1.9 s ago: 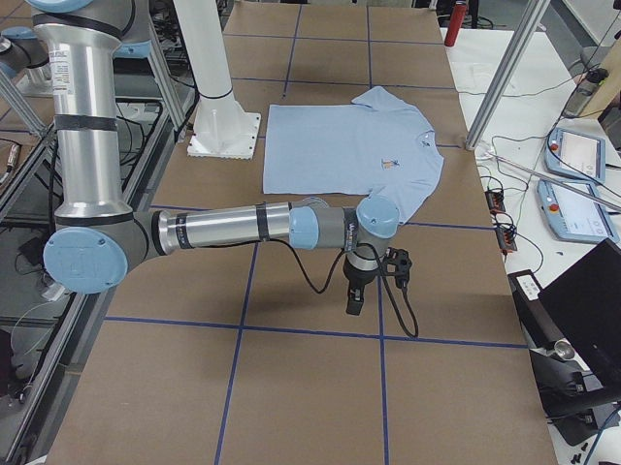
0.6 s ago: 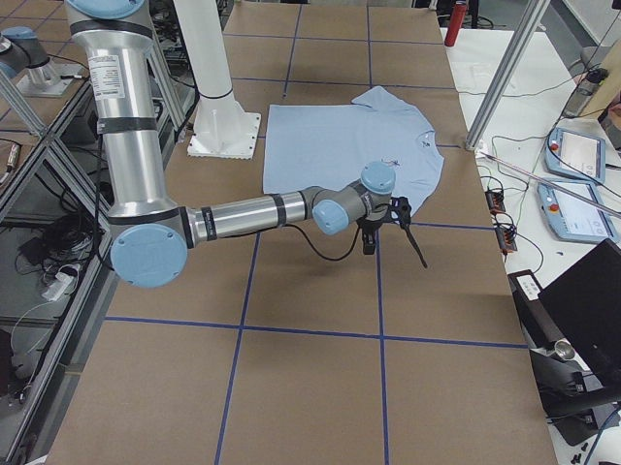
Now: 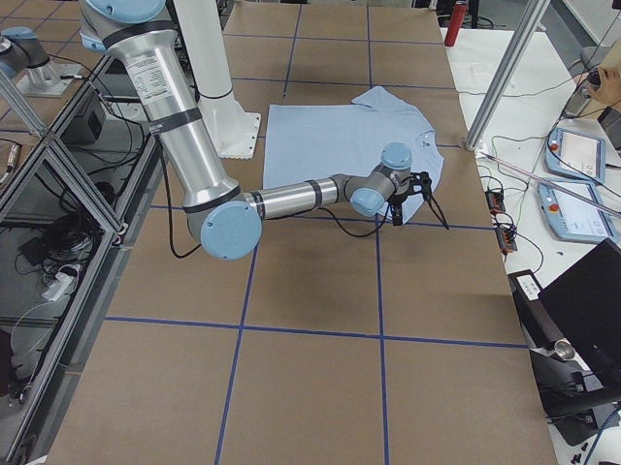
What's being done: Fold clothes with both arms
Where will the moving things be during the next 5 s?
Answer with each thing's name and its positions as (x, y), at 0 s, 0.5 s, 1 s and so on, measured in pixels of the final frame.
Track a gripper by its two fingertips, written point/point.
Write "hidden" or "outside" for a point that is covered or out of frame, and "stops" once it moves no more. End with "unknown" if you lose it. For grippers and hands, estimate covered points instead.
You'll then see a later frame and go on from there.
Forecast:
robot's left gripper: outside/(351, 2) outside/(352, 2) outside/(352, 2) outside/(352, 2) outside/(352, 2) outside/(353, 2) outside/(356, 3) (369, 19)/(366, 24) (377, 59)/(377, 66) (380, 76)/(381, 84) (380, 82)/(380, 90)
robot's right gripper: (394, 201)/(397, 223) (402, 204)/(405, 223) (401, 209)/(403, 225) (400, 221)/(401, 223) (402, 201)/(402, 201) (392, 160)/(392, 160) (392, 151)/(392, 156) (388, 140)/(387, 159) (387, 157)/(385, 180) (381, 183)/(381, 207) (380, 188)/(380, 211)

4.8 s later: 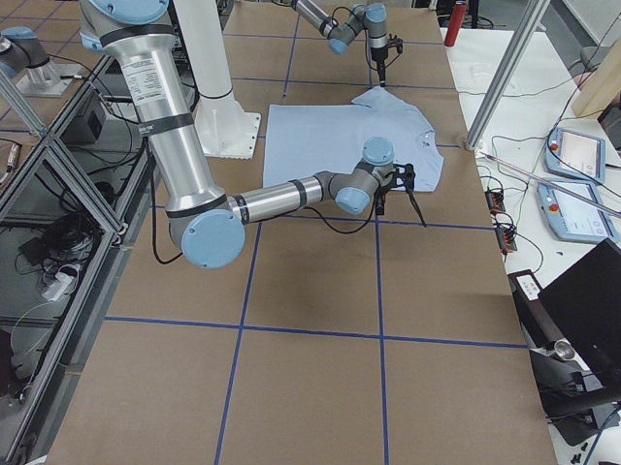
robot's left gripper: (381, 80)/(381, 88) (379, 85)/(379, 91) (377, 89)/(378, 92) (377, 90)/(377, 90) (379, 90)/(379, 90) (377, 97)/(377, 97) (376, 115)/(376, 115) (384, 121)/(384, 122) (381, 117)/(383, 121) (360, 92)/(362, 96) (350, 84)/(352, 87)
robot's right gripper: (380, 188)/(380, 211) (380, 187)/(381, 211) (380, 187)/(381, 211) (380, 188)/(380, 212) (379, 188)/(380, 212) (379, 188)/(380, 212) (380, 190)/(380, 213) (379, 190)/(380, 213) (378, 185)/(378, 208) (348, 164)/(343, 187) (303, 166)/(295, 186)

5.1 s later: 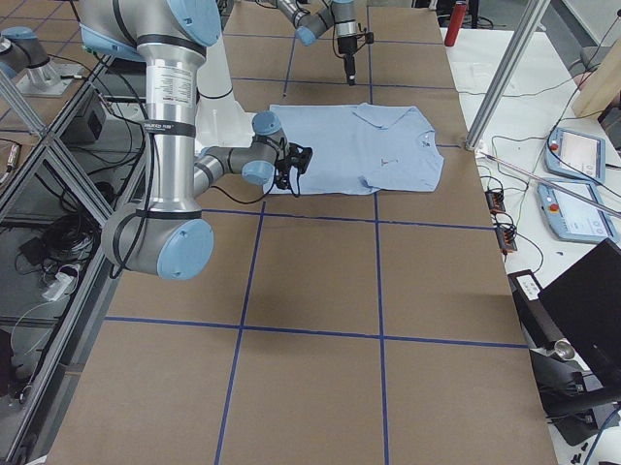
robot's left gripper: (349, 84)/(351, 87) (349, 85)/(351, 88) (347, 86)/(350, 89) (347, 86)/(349, 89) (347, 86)/(349, 90) (346, 87)/(349, 90) (326, 98)/(330, 101) (292, 100)/(295, 107) (276, 104)/(279, 112) (273, 104)/(275, 111) (270, 104)/(272, 111)
robot's right gripper: (297, 169)/(289, 188) (279, 179)/(270, 196) (272, 177)/(263, 192) (269, 181)/(260, 195) (267, 185)/(261, 195) (264, 190)/(264, 190) (265, 186)/(265, 187) (260, 184)/(260, 184) (254, 182)/(254, 182) stops

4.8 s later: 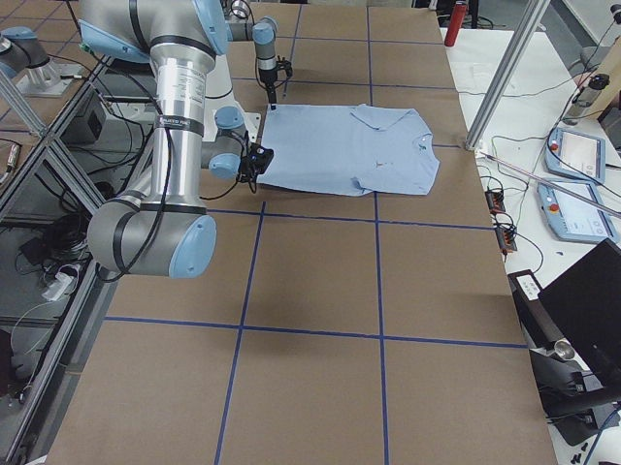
light blue T-shirt: (348, 150) (347, 149) (345, 148) (353, 148) (368, 149) (378, 149) (382, 150) stops
robot's left gripper: (271, 104)/(273, 111) (269, 108)/(270, 110) (266, 99)/(266, 99) (288, 87)/(288, 87) (341, 90)/(341, 90) (376, 95)/(376, 96) (395, 96)/(395, 96) (399, 101)/(399, 101) (400, 101)/(400, 102) (402, 96)/(404, 99) (397, 95)/(400, 98)
robot's right gripper: (254, 181)/(254, 182) (254, 181)/(254, 181) (253, 176)/(253, 176) (275, 174)/(274, 175) (337, 179)/(337, 179) (393, 183)/(393, 183) (410, 184)/(410, 184) (413, 187)/(413, 187) (414, 184)/(413, 185) (398, 173)/(395, 180) (364, 180)/(356, 190)

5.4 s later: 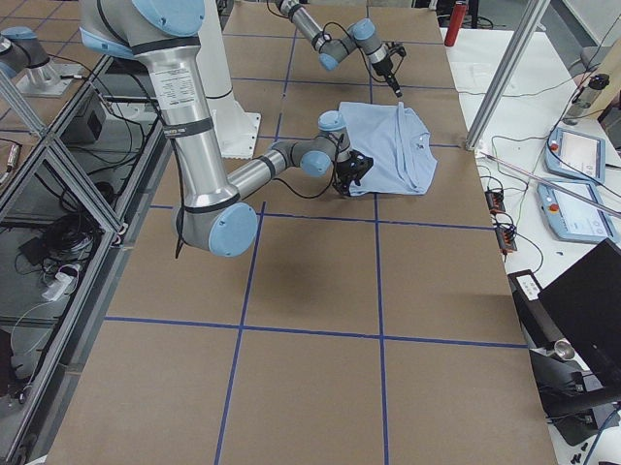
light blue T-shirt: (385, 150) (385, 150) (383, 151) (376, 155) (369, 158) (338, 166) (304, 174) (302, 174) (302, 174) (303, 174) (318, 167)
robot's left gripper: (397, 94)/(399, 97) (397, 94)/(399, 97) (397, 94)/(399, 97) (397, 94)/(399, 97) (395, 90)/(397, 93) (379, 88)/(381, 90) (357, 90)/(360, 91) (321, 107)/(325, 111) (315, 119)/(318, 123) (317, 122)/(318, 123) (340, 113)/(340, 113)
robot's right gripper: (358, 186)/(349, 196) (352, 188)/(344, 198) (345, 192)/(343, 195) (341, 190)/(341, 190) (308, 185)/(308, 185) (233, 170)/(233, 170) (235, 164)/(229, 172) (285, 150)/(270, 168) (308, 152)/(293, 171) stops

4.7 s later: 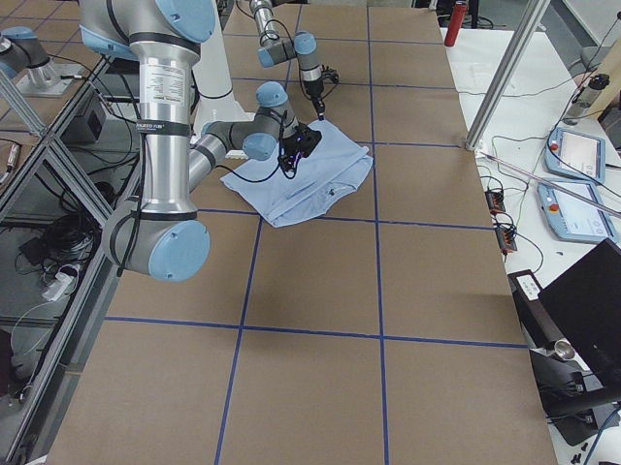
light blue T-shirt: (303, 173) (327, 162) (350, 152) (353, 152) stops
robot's left gripper: (321, 121)/(322, 121) (357, 109)/(357, 110) (404, 115)/(404, 115) (413, 117)/(413, 117) (396, 107)/(402, 110) (382, 92)/(386, 94) (381, 90)/(385, 93) stops
robot's right gripper: (309, 152)/(295, 172) (310, 151)/(296, 170) (311, 146)/(297, 166) (317, 141)/(304, 160) (320, 130)/(308, 149) (317, 137)/(312, 154) (310, 147)/(312, 162) (304, 153)/(308, 166) (303, 161)/(309, 174) (302, 179)/(310, 192) (308, 188)/(318, 201)

